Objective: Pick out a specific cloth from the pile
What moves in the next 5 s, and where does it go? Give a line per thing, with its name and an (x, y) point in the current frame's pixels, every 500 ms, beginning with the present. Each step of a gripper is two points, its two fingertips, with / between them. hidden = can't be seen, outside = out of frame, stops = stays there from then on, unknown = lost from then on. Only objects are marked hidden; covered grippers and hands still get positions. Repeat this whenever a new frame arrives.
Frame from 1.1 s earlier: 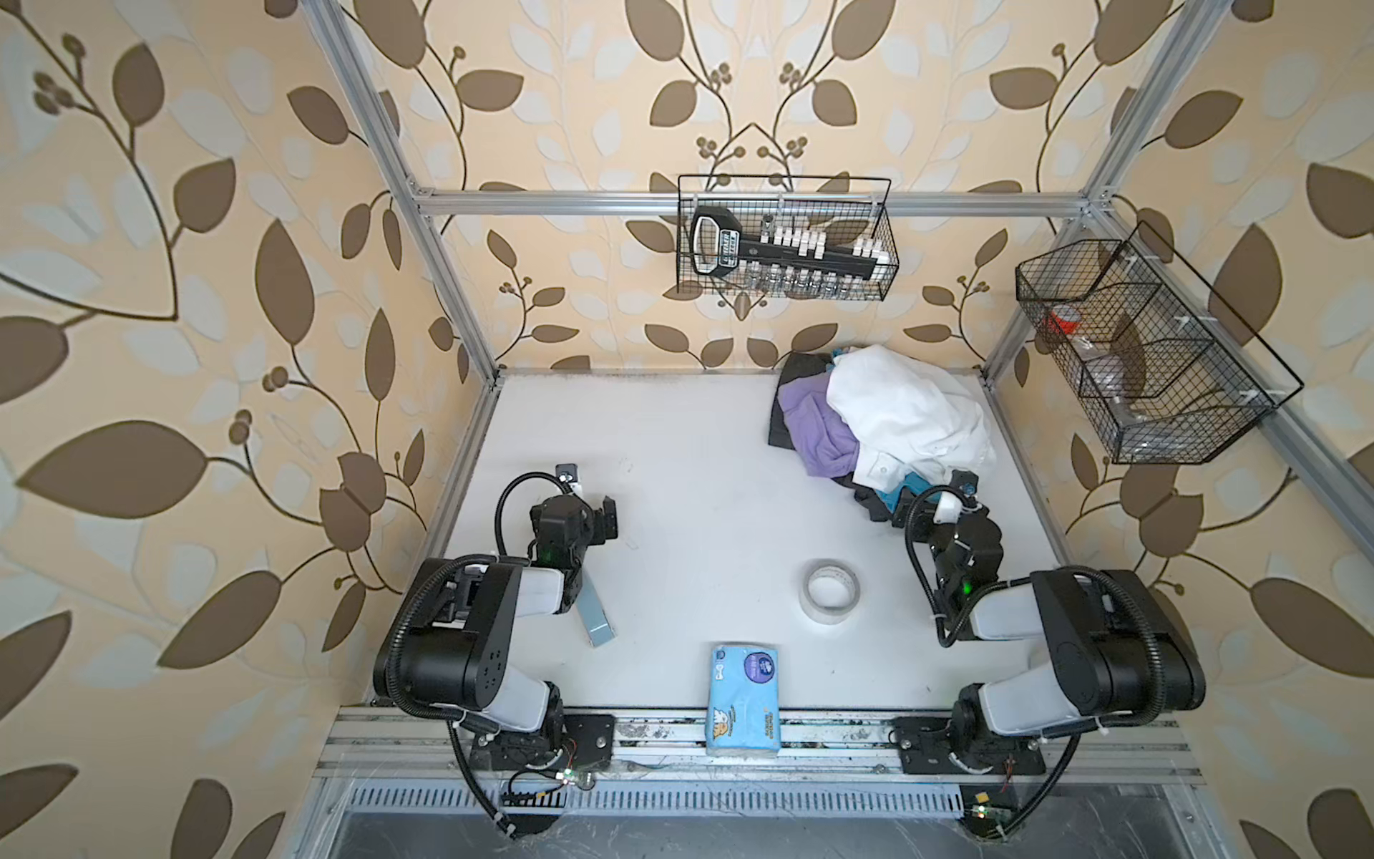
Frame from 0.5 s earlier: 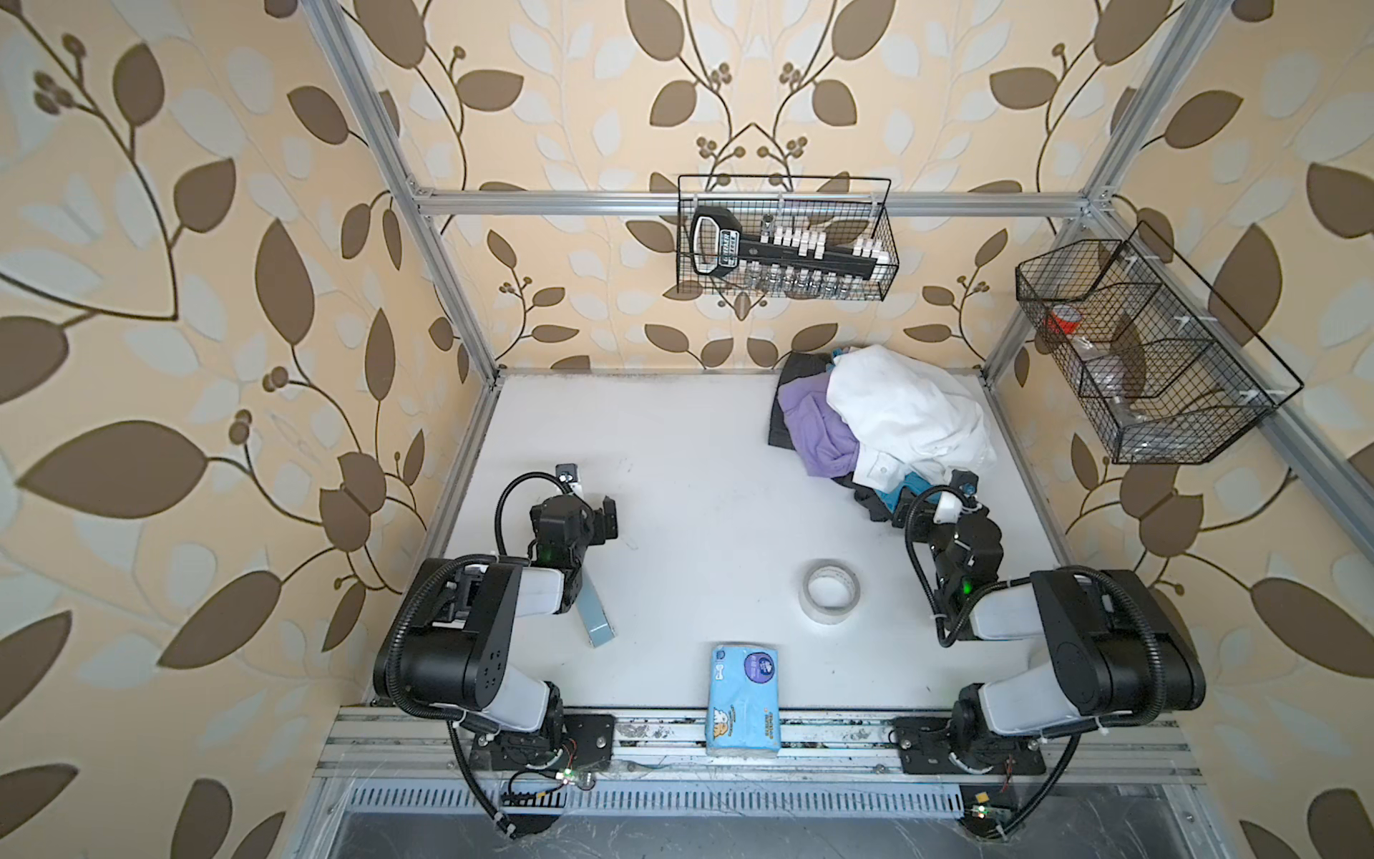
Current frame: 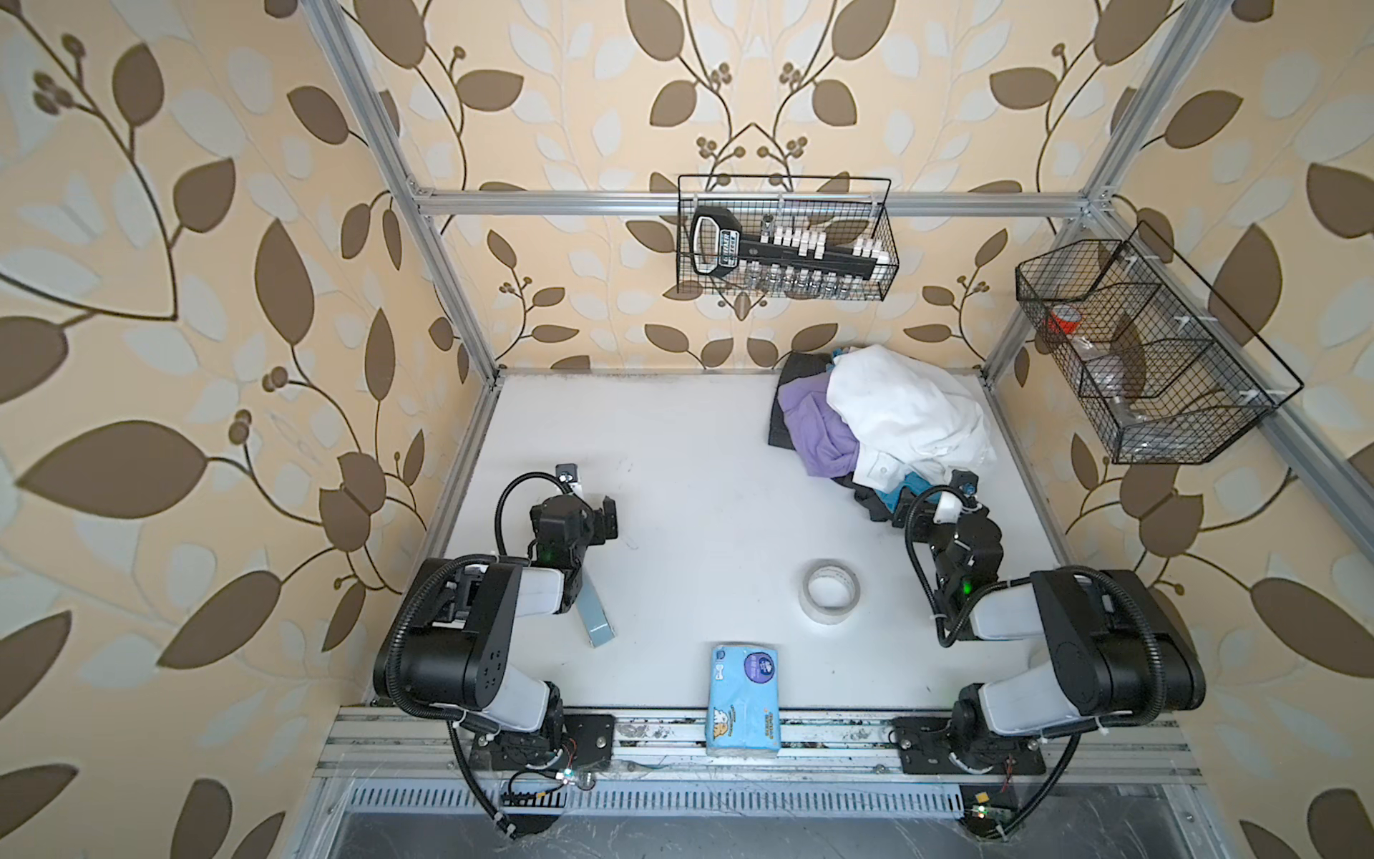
purple cloth: (820, 423) (820, 423) (820, 423) (820, 423) (820, 423) (820, 423) (820, 422) (822, 417) (831, 404) (838, 391) (829, 386)
left gripper: (550, 500)/(610, 500) (570, 493)/(628, 498) (618, 477)/(671, 492) (672, 496)/(706, 518) (687, 505)/(715, 531) (690, 507)/(718, 536) stops
right gripper: (902, 496)/(958, 503) (901, 488)/(958, 493) (896, 465)/(954, 469) (808, 449)/(854, 436) (780, 412)/(827, 405) (787, 408)/(827, 400) (800, 402)/(826, 397) (815, 391)/(824, 389) (844, 347)/(852, 347) (874, 304)/(883, 303) (857, 251)/(866, 249)

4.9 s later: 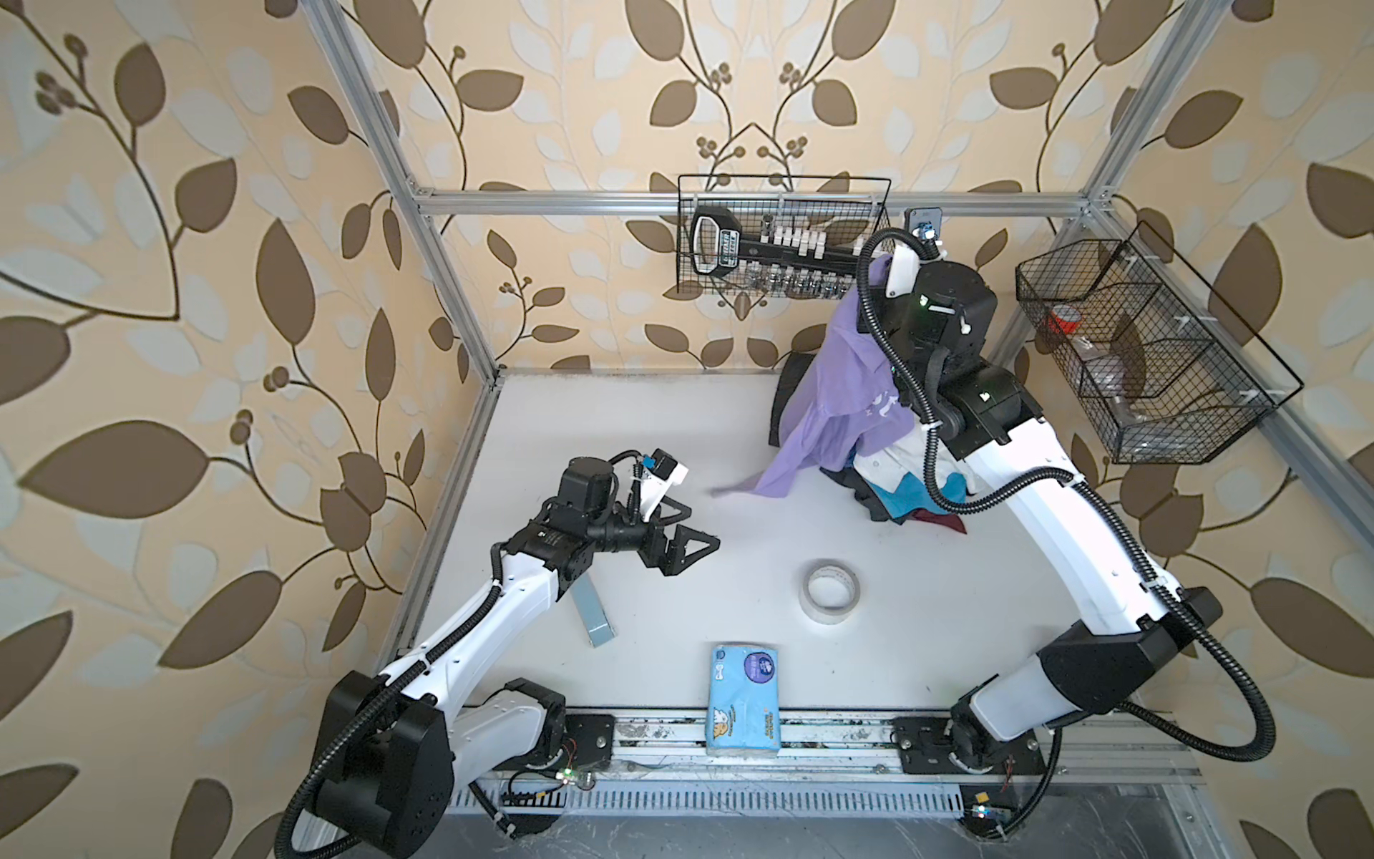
purple cloth: (842, 391) (779, 366) (682, 380) (635, 434) (620, 461) (599, 468) (595, 467) (605, 461) stops
left gripper: (691, 511)/(721, 541) (693, 509)/(723, 545) (695, 509)/(724, 548) (697, 509)/(724, 551) (698, 509)/(724, 553) (699, 510)/(725, 557) (700, 512)/(724, 560) (700, 513)/(724, 565) (678, 510)/(708, 554) (596, 498)/(648, 513) (554, 503)/(613, 505)
right gripper: (876, 262)/(885, 260) (781, 208)/(790, 206) (692, 255)/(701, 253) (663, 362)/(671, 359) (650, 435)/(656, 430) (620, 461)/(625, 455) (597, 460)/(615, 444) (640, 440)/(668, 424) (777, 429)/(811, 422) (872, 478)/(922, 482) (901, 501)/(955, 508)

